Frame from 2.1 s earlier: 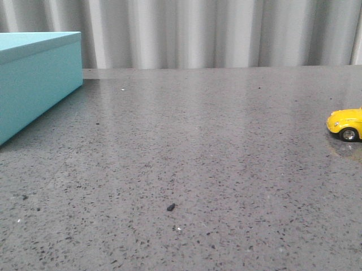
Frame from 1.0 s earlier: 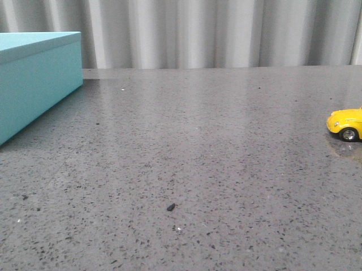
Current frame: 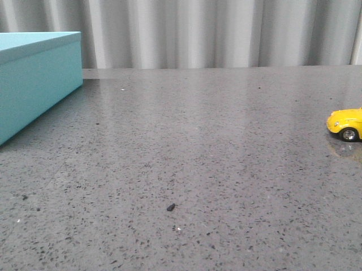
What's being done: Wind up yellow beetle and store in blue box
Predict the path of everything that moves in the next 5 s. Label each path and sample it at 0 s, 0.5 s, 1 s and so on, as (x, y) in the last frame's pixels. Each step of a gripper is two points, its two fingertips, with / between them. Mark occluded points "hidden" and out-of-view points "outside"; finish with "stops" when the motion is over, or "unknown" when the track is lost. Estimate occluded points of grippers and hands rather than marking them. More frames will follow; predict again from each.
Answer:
robot's right gripper: outside outside outside outside outside outside outside (350, 89)/(351, 89) (347, 100)/(347, 100) (352, 102)/(352, 102) outside

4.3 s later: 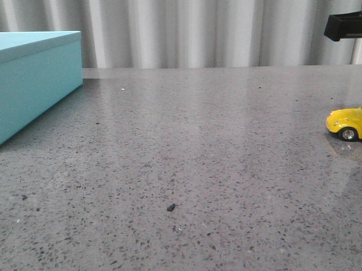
yellow toy beetle car: (346, 124) hidden hidden hidden hidden hidden (192, 114) (74, 111) stops
robot's right gripper: (347, 101)/(347, 101) outside outside outside outside outside outside outside outside outside outside

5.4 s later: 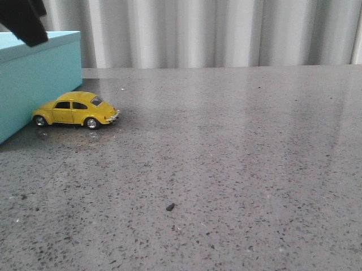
yellow toy beetle car: (76, 111) (76, 111) (76, 111) (76, 111) (76, 111) (96, 80) hidden hidden hidden hidden hidden
robot's left gripper: (54, 26)/(55, 42) (78, 59)/(75, 74) (93, 81)/(85, 99) (95, 96)/(87, 115) (94, 100)/(89, 113) (109, 71)/(107, 81) outside outside outside outside/(3, 90) outside/(6, 89)

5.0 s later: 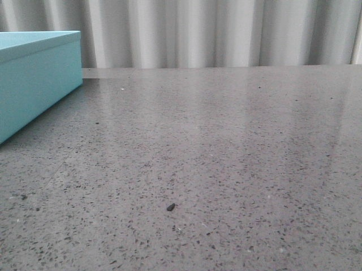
robot's left gripper: outside/(6, 89) outside outside outside outside outside outside outside outside outside outside

